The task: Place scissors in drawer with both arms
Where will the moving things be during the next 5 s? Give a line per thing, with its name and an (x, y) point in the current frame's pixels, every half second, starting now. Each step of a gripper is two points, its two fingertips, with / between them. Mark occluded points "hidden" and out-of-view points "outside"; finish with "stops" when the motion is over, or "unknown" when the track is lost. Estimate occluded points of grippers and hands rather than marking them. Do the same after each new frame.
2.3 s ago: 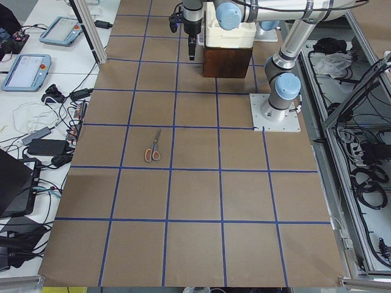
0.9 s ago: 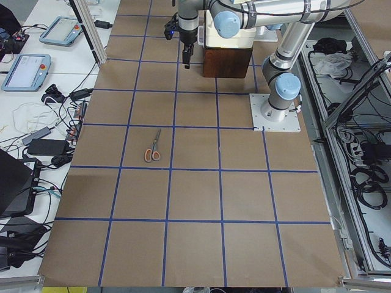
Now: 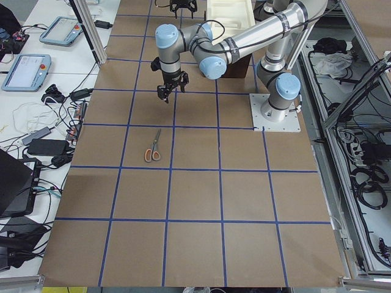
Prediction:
orange-handled scissors: (153, 148) (153, 148) (153, 148) (153, 148) (153, 148) (151, 149) (148, 150) (146, 146) (147, 136) (151, 120) (154, 108)
robot's left gripper: (168, 102)/(182, 92) (155, 119)/(173, 114) (146, 133)/(164, 131) (142, 137)/(159, 138) (142, 143)/(159, 144) (144, 145)/(157, 146) (147, 147)/(153, 148) (145, 145)/(151, 146) (147, 132)/(153, 133) (152, 116)/(158, 116) (153, 105)/(159, 105)
robot's right gripper: (191, 20)/(177, 19) (191, 25)/(177, 27) (193, 28)/(179, 31) (196, 32)/(182, 35) (200, 34)/(186, 38) (201, 34)/(188, 39) (203, 36)/(190, 40) (202, 36)/(188, 40) stops

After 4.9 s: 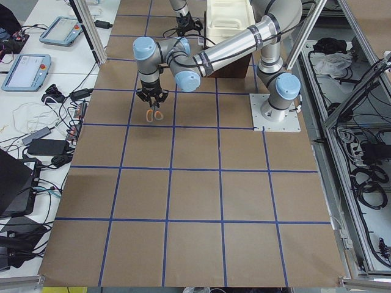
orange-handled scissors: (154, 109) (156, 106) (156, 107) (156, 107) (156, 107) (157, 107) (157, 107) (157, 107) (157, 107) (158, 96) (161, 78)
wooden drawer with white handle: (218, 41) (215, 41) (211, 41) (206, 41) (200, 41) (195, 41) (192, 41) stops
robot's left gripper: (152, 107)/(159, 107) (154, 105)/(160, 105) (154, 105)/(160, 105) (154, 105)/(160, 105) (154, 105)/(161, 105) (154, 105)/(161, 105) (155, 106)/(161, 105) (155, 106)/(161, 106) (155, 106)/(161, 106) (154, 98)/(160, 98) (156, 76)/(162, 76)
robot's right gripper: (200, 37)/(186, 42) (197, 38)/(183, 42) (192, 39)/(178, 43) (188, 39)/(175, 42) (182, 38)/(168, 40) (176, 40)/(162, 41) (171, 39)/(157, 40) (170, 39)/(156, 39) (169, 34)/(154, 34) (171, 9)/(155, 7) outside

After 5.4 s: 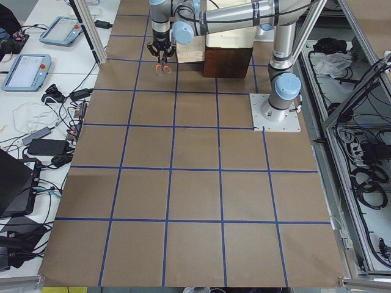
orange-handled scissors: (162, 63) (169, 52) (176, 47) (183, 43) (188, 41) (189, 48) stops
robot's left gripper: (161, 61)/(167, 61) (168, 48)/(174, 49) (177, 40)/(183, 41) (184, 38)/(189, 39) (187, 39)/(192, 40) (184, 36)/(193, 38) (179, 30)/(192, 31) (170, 30)/(181, 26) (167, 45)/(174, 35) (173, 60)/(176, 48) (179, 58)/(179, 44)

